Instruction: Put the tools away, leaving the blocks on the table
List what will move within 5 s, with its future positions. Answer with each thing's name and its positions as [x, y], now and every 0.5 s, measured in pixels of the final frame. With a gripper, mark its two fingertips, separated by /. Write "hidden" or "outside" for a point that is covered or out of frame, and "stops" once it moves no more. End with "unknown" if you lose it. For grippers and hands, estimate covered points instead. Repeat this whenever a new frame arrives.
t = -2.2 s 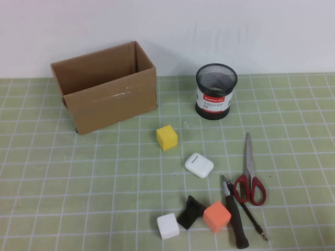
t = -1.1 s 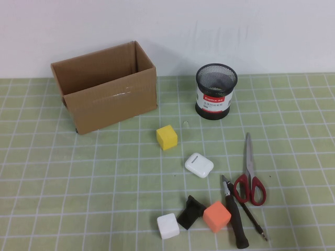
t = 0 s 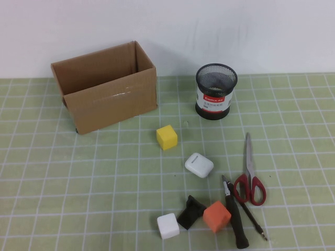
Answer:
red-handled scissors: [250, 175] [250, 175] [250, 175] [250, 175] [250, 175] [250, 175] [250, 175] [250, 159] [219, 84] [156, 39] [115, 58]
black mesh pen holder: [216, 92] [216, 92] [216, 92] [216, 92] [216, 92] [216, 92] [216, 92] [214, 90] [210, 85] [221, 97] [220, 98]
robot's right gripper: outside outside [308, 134]/[315, 134] [262, 131]/[271, 130] [260, 133]/[269, 133] [253, 140]/[268, 141] [257, 152]/[267, 152] [264, 134]/[264, 134] [223, 1]/[223, 1] outside outside

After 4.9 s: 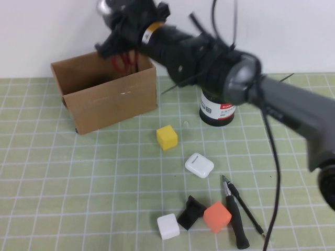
red-handled scissors: [121, 46] [94, 93] stops
thin black pen: [245, 208] [245, 208] [245, 208] [245, 208] [245, 208] [245, 206] [244, 202] [249, 156] [245, 90] [232, 47] [223, 68]
robot's right gripper: outside outside [264, 32]/[264, 32] [261, 161]/[261, 161] [248, 180]/[258, 176] [236, 176]/[245, 171] [238, 174]/[238, 174] [251, 120]/[251, 120] [278, 11]/[278, 11] outside outside

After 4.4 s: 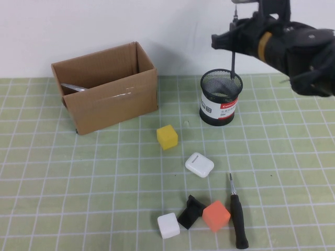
thin black pen: [234, 43] [225, 64] [215, 84] [214, 88] stops
black-handled screwdriver: [237, 214] [237, 214] [237, 214] [237, 214] [237, 214] [237, 214] [237, 214] [236, 205] [238, 150] [237, 55] [224, 56]
robot's right gripper: outside outside outside outside [277, 136]/[277, 136] [249, 181]/[258, 180] [239, 195]/[252, 194] [241, 203]/[242, 203] [262, 95]/[262, 95] [255, 9]/[256, 9] [233, 21]/[242, 18]

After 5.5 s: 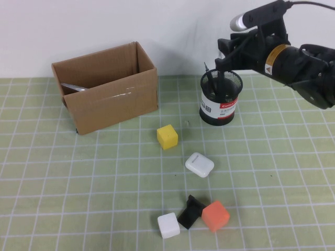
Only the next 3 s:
black-handled screwdriver: [221, 80] [228, 87] stops
robot's right gripper: [241, 4]/[251, 0] outside outside outside outside stops

